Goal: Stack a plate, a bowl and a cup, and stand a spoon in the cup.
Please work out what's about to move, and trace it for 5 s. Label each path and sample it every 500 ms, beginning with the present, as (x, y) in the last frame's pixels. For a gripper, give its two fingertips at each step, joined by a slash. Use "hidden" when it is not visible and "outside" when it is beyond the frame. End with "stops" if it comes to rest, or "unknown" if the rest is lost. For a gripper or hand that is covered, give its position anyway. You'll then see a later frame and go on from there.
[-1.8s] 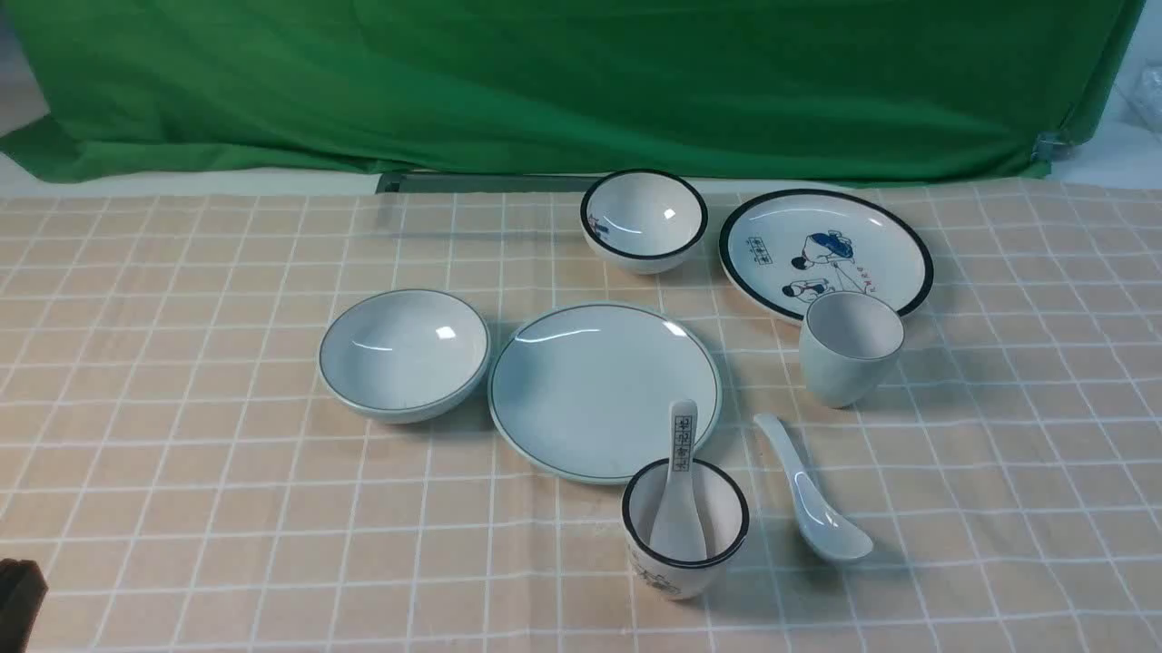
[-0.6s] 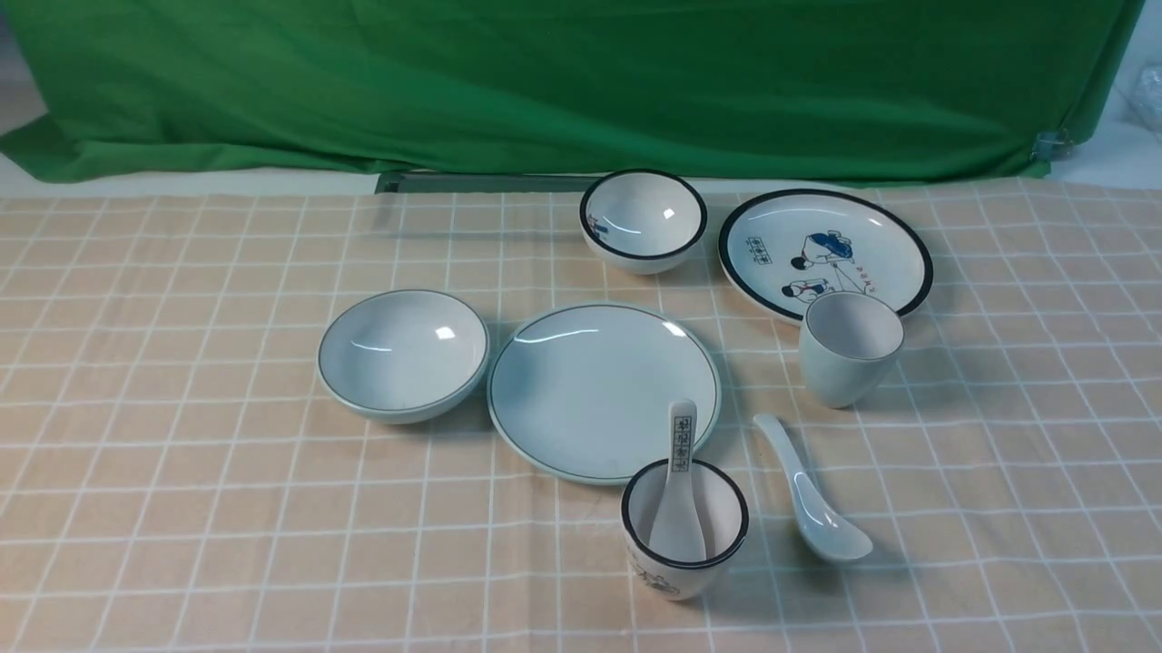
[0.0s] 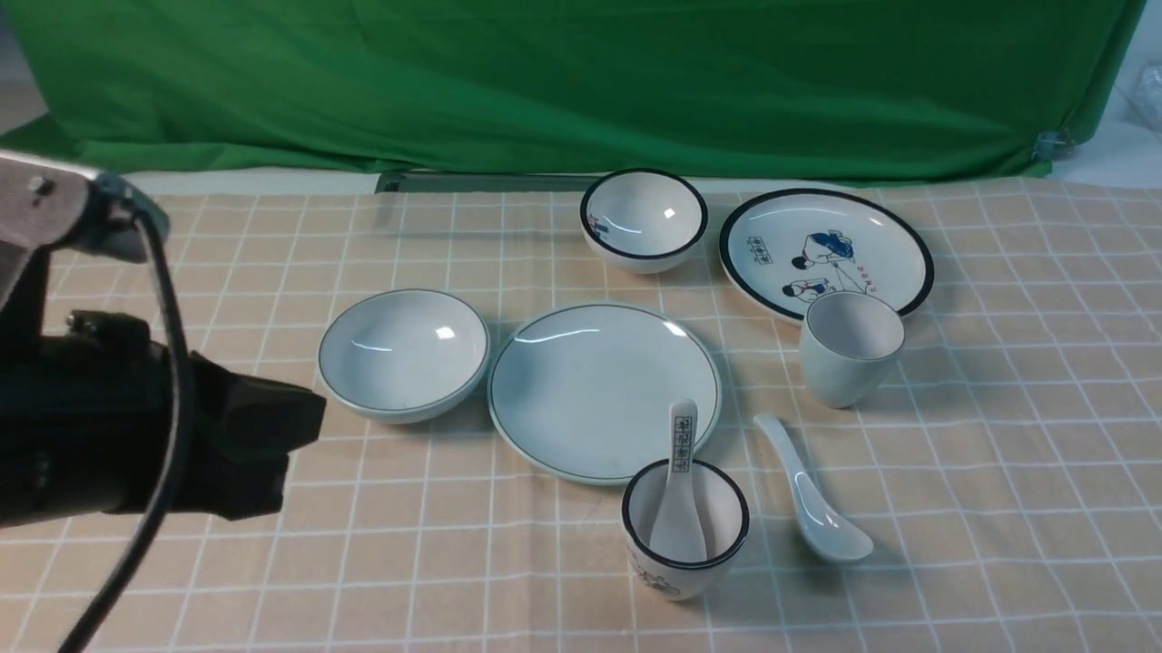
pale bowl with thin green rim: (403, 355) (403, 355) (403, 355) (403, 355) (398, 352) (458, 329) (559, 340) (598, 359) (603, 368) stops
robot's left gripper: (304, 412)/(304, 412) (312, 426)/(312, 426) (360, 483)/(360, 484) (396, 378)/(431, 421) (403, 403)/(415, 427) (446, 384)/(448, 388) (601, 415)/(602, 419) (618, 434)/(619, 443) (604, 389)/(617, 448) (521, 261)/(525, 265) (213, 391)/(213, 391)
robot's right gripper: outside (1117, 478)/(1144, 471) (1014, 396)/(1037, 385) (1007, 428)/(1029, 415) (973, 451)/(994, 435) (980, 454)/(1001, 438) (1018, 429)/(1040, 412) (1018, 431)/(1044, 411) (992, 451)/(1039, 417) (856, 330)/(904, 306) (790, 362)/(827, 347)

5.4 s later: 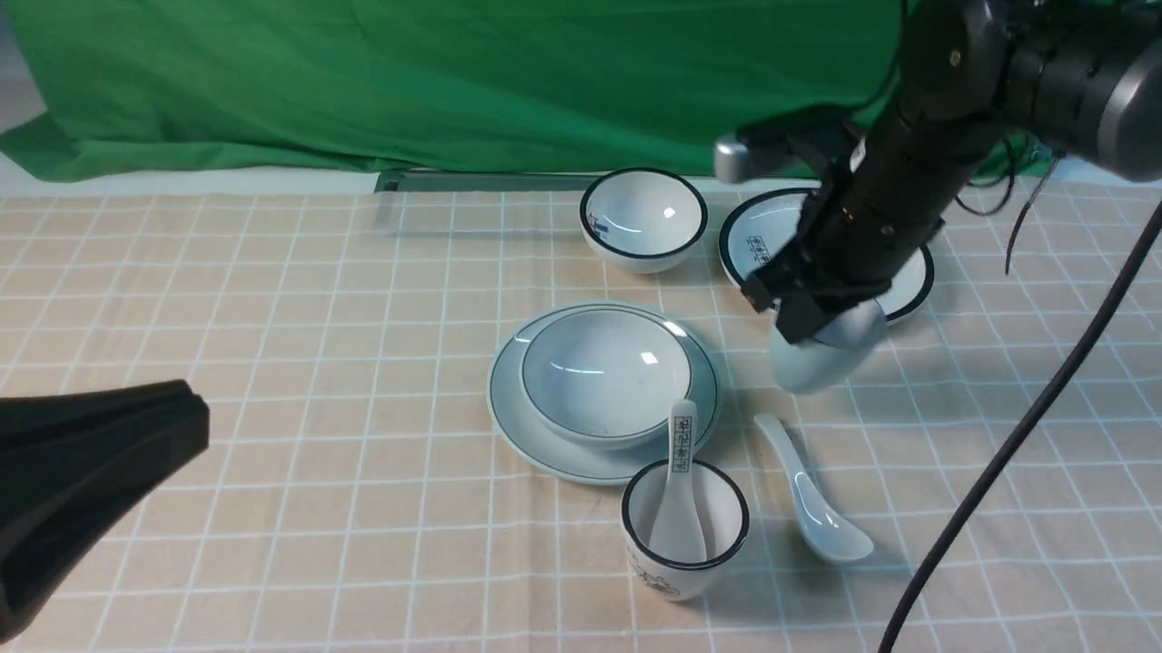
plain pale cup: (826, 339) (671, 348) (626, 354) (610, 352) stops
plain pale ceramic spoon: (815, 497) (815, 497) (815, 497) (815, 497) (815, 497) (823, 497) (799, 379) (674, 273) (597, 275) (585, 310) (581, 310)
robot's left gripper: (187, 414)/(187, 414) (195, 455)/(195, 455) (196, 457)/(196, 457) (194, 455)/(194, 455) (195, 456)/(195, 456) (196, 458)/(196, 458) (196, 465)/(197, 465) (197, 465)/(197, 465) (197, 465)/(197, 465) (197, 466)/(197, 466) (85, 504)/(85, 504)
robot's right gripper: (781, 325)/(788, 322) (611, 346)/(619, 342) (580, 358)/(613, 341) (807, 291)/(840, 270) (773, 452)/(818, 436) (761, 453)/(796, 441) (793, 384)/(814, 376) (613, 152)/(639, 143) (571, 226)/(593, 218) (572, 222)/(616, 207) (801, 310)/(807, 306)

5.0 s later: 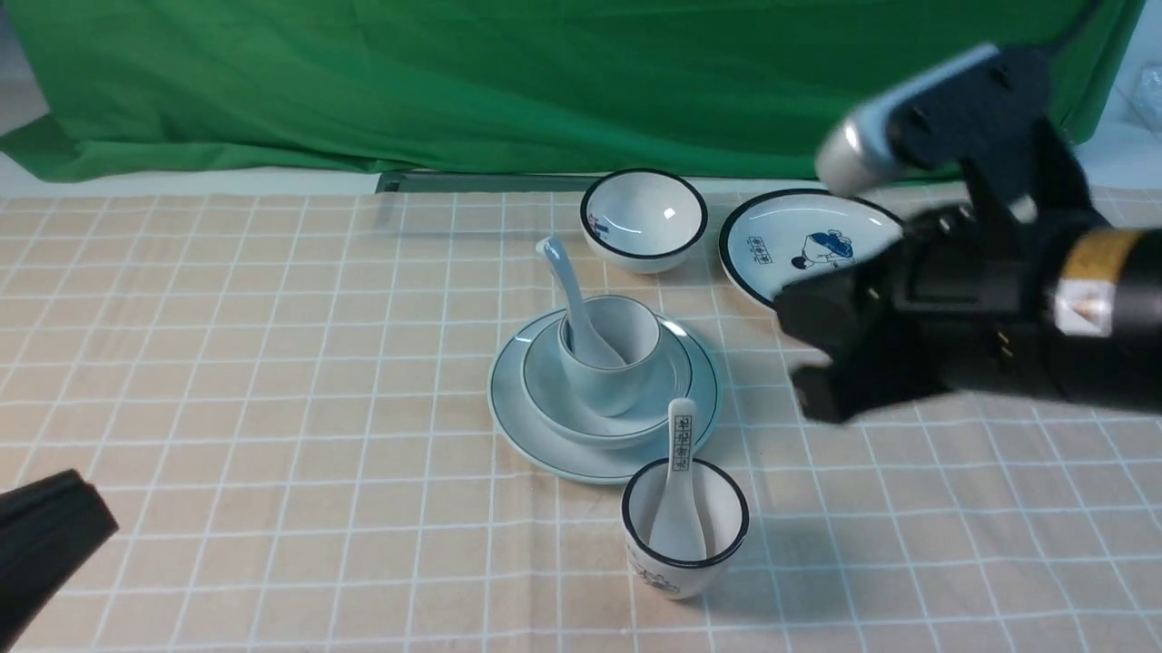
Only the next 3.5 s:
robot's left gripper: (85, 504)/(85, 504) (195, 575)/(195, 575) (205, 590)/(205, 590) (205, 590)/(205, 590) (204, 589)/(204, 589) (135, 512)/(135, 512) outside (5, 578)/(5, 578)
robot's right gripper: (801, 310)/(807, 306) (953, 516)/(957, 514) (1160, 539)/outside outside outside outside stops

